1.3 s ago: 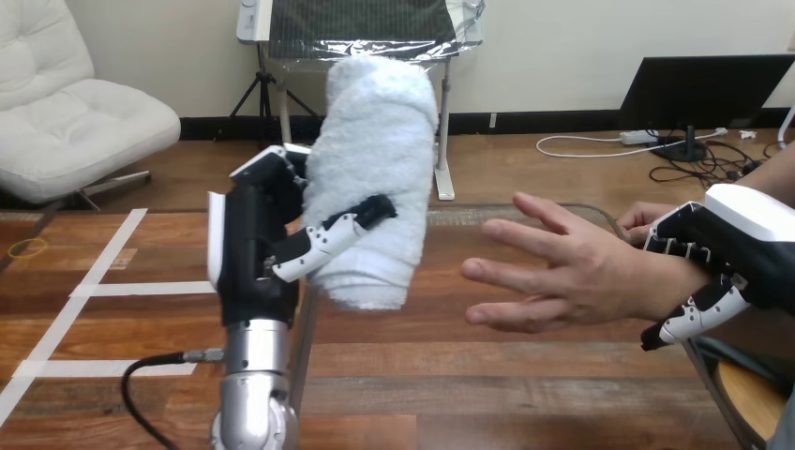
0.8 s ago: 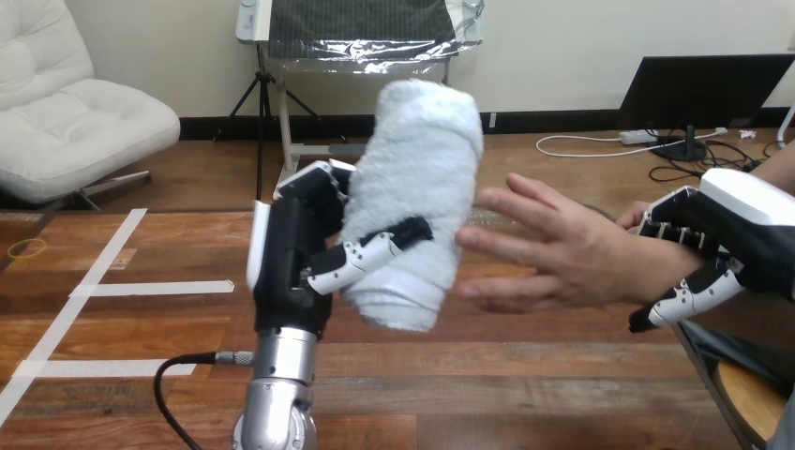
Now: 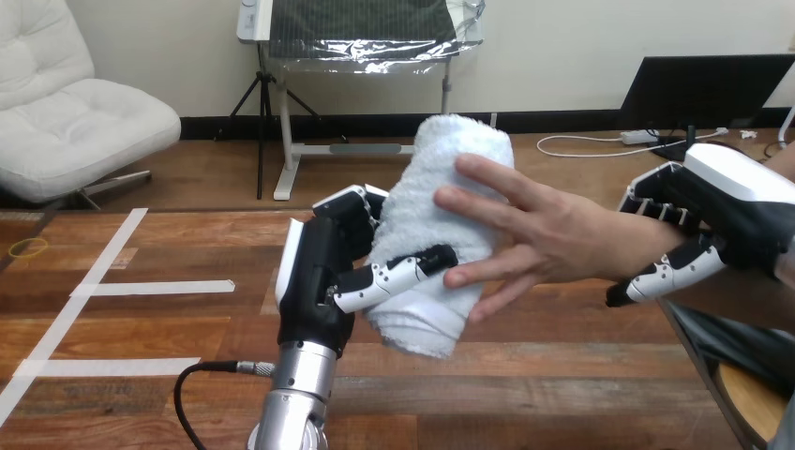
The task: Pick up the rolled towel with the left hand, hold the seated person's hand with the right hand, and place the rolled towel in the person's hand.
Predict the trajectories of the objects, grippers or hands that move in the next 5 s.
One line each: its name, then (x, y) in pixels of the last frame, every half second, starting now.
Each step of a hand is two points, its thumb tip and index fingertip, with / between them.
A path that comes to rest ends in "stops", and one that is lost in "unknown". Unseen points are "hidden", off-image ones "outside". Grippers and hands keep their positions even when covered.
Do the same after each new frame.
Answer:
rolled white towel: (439, 235) (443, 239) (443, 241) (444, 244) (447, 246) (453, 240) (461, 229) (467, 221) (470, 219) (473, 219) (477, 221)
left robot hand: (452, 255)/(420, 206) (456, 256)/(424, 209) (457, 258)/(425, 211) (458, 260)/(426, 214) (460, 262)/(429, 216) (459, 256)/(431, 210) (451, 242)/(432, 197) (425, 218)/(432, 177) (399, 207)/(433, 172) (378, 206)/(439, 169) (390, 209)/(442, 163)
right robot hand: (609, 297)/(622, 216) (603, 291)/(616, 213) (601, 289)/(614, 211) (600, 290)/(614, 212) (599, 290)/(615, 212) (593, 291)/(608, 210) (584, 291)/(597, 205) (576, 286)/(587, 200) (578, 290)/(591, 203) (580, 293)/(594, 206) (579, 292)/(584, 205)
person's hand: (487, 214)/(457, 163) (480, 214)/(440, 162) (478, 215)/(437, 163) (479, 217)/(439, 166) (481, 218)/(443, 166) (486, 216)/(448, 162) (492, 211)/(455, 154) (498, 208)/(465, 149) (506, 210)/(476, 148) (512, 214)/(486, 150) (514, 224)/(488, 158)

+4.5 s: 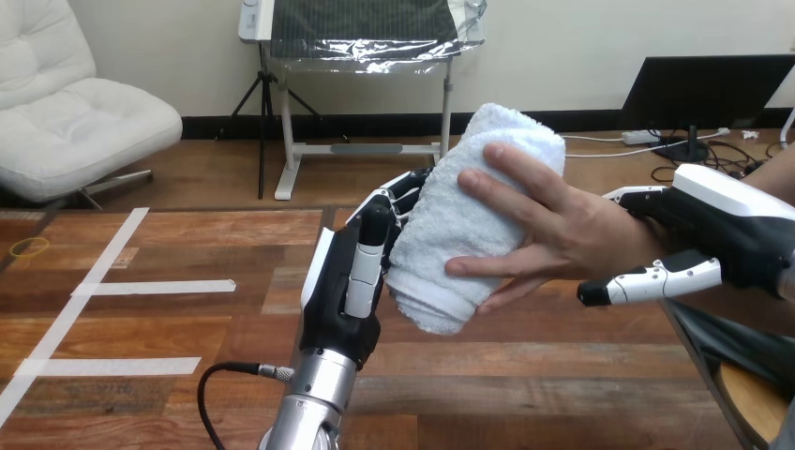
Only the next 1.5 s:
left robot hand: (378, 206)/(439, 169) (390, 209)/(442, 163) (370, 209)/(411, 145) (350, 210)/(379, 127)
right robot hand: (580, 293)/(594, 206) (579, 292)/(584, 205) (599, 260)/(597, 162) (620, 229)/(610, 118)
person's hand: (512, 214)/(486, 150) (514, 224)/(488, 158) (517, 233)/(490, 163) (519, 242)/(492, 168)

